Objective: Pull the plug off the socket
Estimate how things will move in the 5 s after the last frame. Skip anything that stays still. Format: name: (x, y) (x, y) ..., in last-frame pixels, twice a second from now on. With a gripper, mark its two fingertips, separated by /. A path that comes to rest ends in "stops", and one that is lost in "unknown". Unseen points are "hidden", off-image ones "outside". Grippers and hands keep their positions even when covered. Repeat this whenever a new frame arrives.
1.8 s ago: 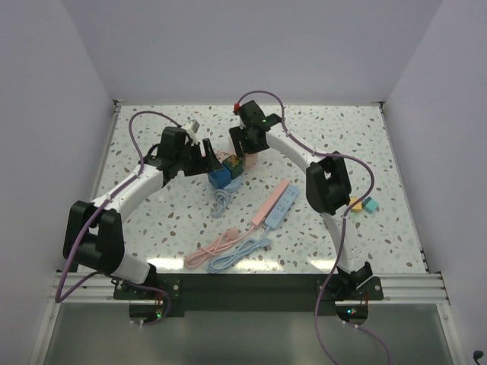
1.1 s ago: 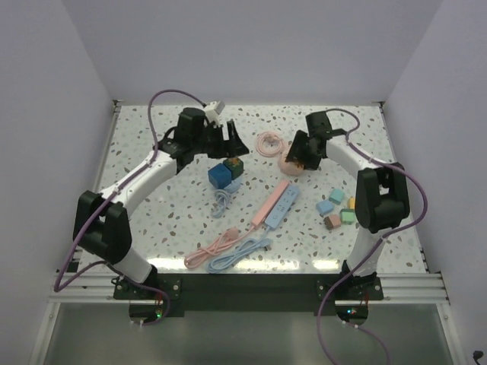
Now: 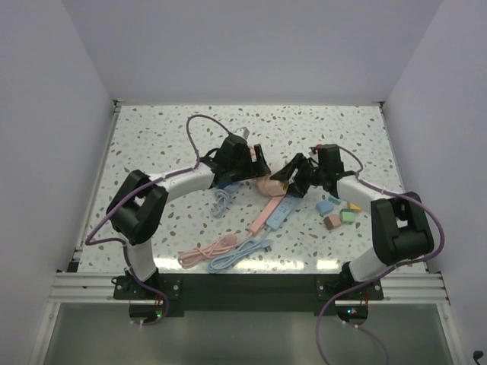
round pink socket: (269, 184) (269, 186) (271, 187) (268, 187) (253, 184) (254, 191) (254, 192) (253, 190) (254, 190) (259, 191) (261, 189)
pink cube plug: (279, 186) (279, 189) (281, 190) (301, 190) (328, 186) (348, 196) (342, 195) stops
white cube plug: (280, 169) (280, 173) (282, 174) (283, 177) (268, 177) (270, 185) (271, 187) (271, 184) (271, 185) (276, 185) (278, 182)
light blue power strip: (284, 209) (284, 210) (285, 211) (292, 217) stops
robot's left gripper: (250, 176)/(270, 172) (262, 176)/(272, 174) (263, 176)/(270, 175) (250, 173)/(257, 171) (248, 172)/(255, 171) (251, 179)/(258, 178) (251, 179)/(258, 179) (251, 176)/(258, 175) (250, 176)/(258, 175) (256, 177)/(263, 176) (257, 176)/(265, 175)
robot's right gripper: (271, 178)/(279, 189) (272, 179)/(277, 191) (274, 180)/(281, 193) (291, 185)/(299, 196) (330, 177)/(344, 187) (345, 192)/(362, 200) (315, 166)/(336, 181) (279, 164)/(290, 185) (273, 171)/(284, 194) (272, 171)/(282, 192) (272, 175)/(278, 189)

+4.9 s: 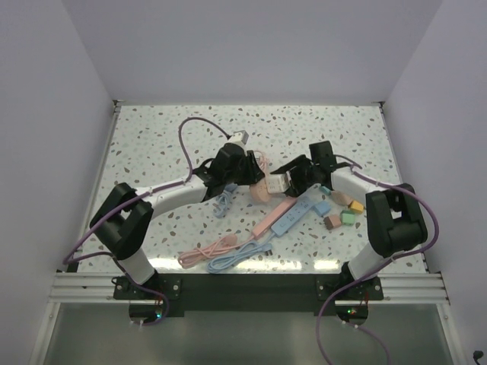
round pink socket: (260, 189) (263, 184) (263, 181) (262, 186) (260, 184) (260, 184) (266, 183) (253, 180) (259, 189) (259, 202) (257, 206)
pink cube plug: (342, 195) (343, 193) (343, 193) (343, 193) (343, 193) (343, 193) (343, 193) (343, 193) (344, 193) (349, 193) (352, 191)
white cube plug: (278, 183) (279, 174) (277, 171) (278, 175) (275, 174) (275, 175) (290, 182) (303, 186) (324, 183) (332, 180) (336, 174)
robot's left gripper: (257, 175)/(264, 175) (262, 186)/(275, 188) (265, 193)/(271, 193) (260, 188)/(275, 189) (261, 186)/(268, 186) (260, 185)/(267, 185) (273, 186)/(279, 187) (251, 183)/(257, 182) (261, 195)/(267, 195) (254, 206)/(267, 208) (241, 191)/(261, 195)
robot's right gripper: (272, 175)/(278, 189) (270, 167)/(280, 179) (268, 163)/(278, 172) (266, 168)/(276, 177) (266, 165)/(275, 175) (264, 168)/(273, 178) (284, 173)/(291, 184) (290, 180)/(298, 191) (317, 181)/(331, 190) (326, 177)/(341, 184) (328, 169)/(346, 177)

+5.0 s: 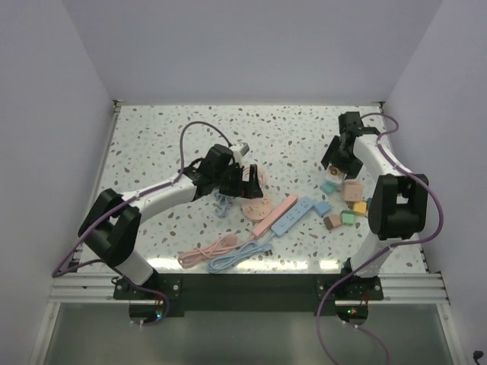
white cube plug: (336, 174) (346, 164) hidden hidden (351, 162) (351, 162) (351, 162) (351, 162) (351, 162) (351, 162) hidden
dark green cube plug: hidden (226, 163) (226, 163) (226, 163) (226, 163) (228, 164) (228, 169) (230, 172) (231, 172) (240, 165) (277, 157)
dark blue cube plug: hidden (216, 176) (216, 176) (216, 176) (217, 176) (219, 178) (223, 186) (226, 189) (228, 189) (230, 190) (226, 189)
round light blue socket: hidden (224, 179) (224, 179) (224, 179) (224, 179) (223, 181) (217, 189) (218, 192) (220, 192) (222, 193) (218, 191)
robot's left gripper: (241, 191)/(261, 195) (209, 163)/(232, 161) (180, 158)/(204, 151) (176, 174)/(199, 165) (173, 180)/(196, 171) (173, 185)/(196, 177) (187, 182)/(207, 175) (198, 189)/(213, 184) (208, 184)/(213, 181) (215, 182)/(221, 180) (207, 186)/(212, 183)
robot's right gripper: (328, 169)/(346, 177) (298, 151)/(320, 157) (234, 153)/(257, 157) (216, 142)/(239, 153) (221, 155)/(244, 165) (219, 164)/(233, 170) (216, 174)/(230, 178) (214, 174)/(227, 178) (216, 173)/(231, 176) (229, 173)/(244, 173) (257, 152)/(273, 155)

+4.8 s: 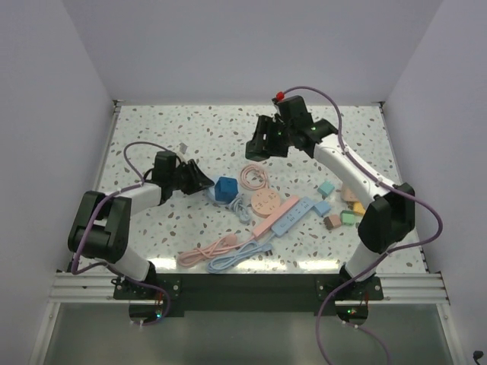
dark green cube plug: (256, 151) (317, 167) (328, 176) (327, 166) stops
dark blue cube plug: (226, 189) (224, 187) (225, 185) (225, 185) (226, 185) (225, 186) (224, 190) (225, 192) (227, 191) (230, 190) (258, 167)
robot's left gripper: (207, 186)/(212, 183) (205, 183)/(210, 180) (205, 178)/(210, 176) (205, 178)/(210, 175) (205, 177)/(211, 174) (205, 176)/(210, 173) (203, 178)/(217, 171) (206, 186)/(218, 179) (216, 184)/(222, 180) (218, 183)/(223, 179) (209, 178)/(215, 175)
robot's right gripper: (248, 150)/(263, 153) (310, 165)/(326, 170) (320, 174)/(338, 179) (290, 154)/(314, 163) (227, 171)/(248, 175) (217, 184)/(232, 185) (216, 187)/(231, 188) (218, 190)/(232, 190) (218, 186)/(233, 186) (222, 186)/(237, 186) (253, 163)/(267, 164)

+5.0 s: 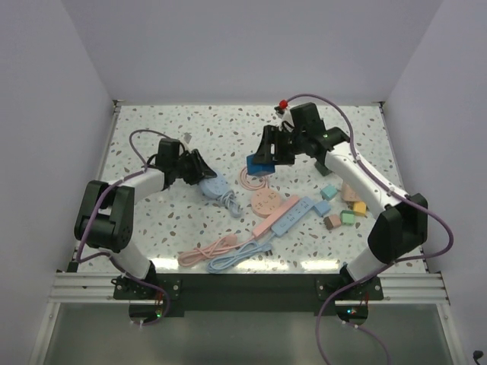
round pink socket: (266, 202) (266, 202) (266, 202) (266, 202) (266, 202) (266, 202) hidden hidden (220, 138) (165, 127) (158, 125)
dark blue cube plug: (260, 165) (324, 172) (326, 176) (323, 176) (309, 172) stops
round light blue socket: (214, 186) (214, 186) (211, 189) (207, 191) (206, 193) (206, 189) (206, 189) (205, 188) (183, 179) (153, 174) (149, 173)
pink power strip: (276, 216) (276, 216) (276, 216) (276, 216) (276, 216) (276, 216) (278, 220) (271, 209) (216, 166) (170, 156) (165, 164)
light blue power strip: (293, 216) (293, 216) (293, 216) (293, 216) (293, 216) (293, 217) (297, 222) (290, 208) (229, 161) (181, 150) (176, 153)
robot's left gripper: (209, 178)/(215, 175) (210, 177)/(215, 175) (207, 180)/(218, 176) (189, 180)/(210, 173) (242, 176)/(263, 185) (270, 203)/(287, 221) (280, 215)/(294, 235) (269, 202)/(283, 216) (210, 166)/(228, 169) (162, 161)/(180, 157) (164, 164)/(187, 160)
robot's right gripper: (254, 162)/(268, 163) (317, 166)/(333, 172) (321, 173)/(336, 179) (323, 161)/(346, 171) (328, 152)/(352, 166) (328, 161)/(352, 176) (329, 166)/(353, 181) (327, 166)/(350, 180) (322, 164)/(345, 179) (317, 164)/(340, 178) (319, 153)/(342, 165)

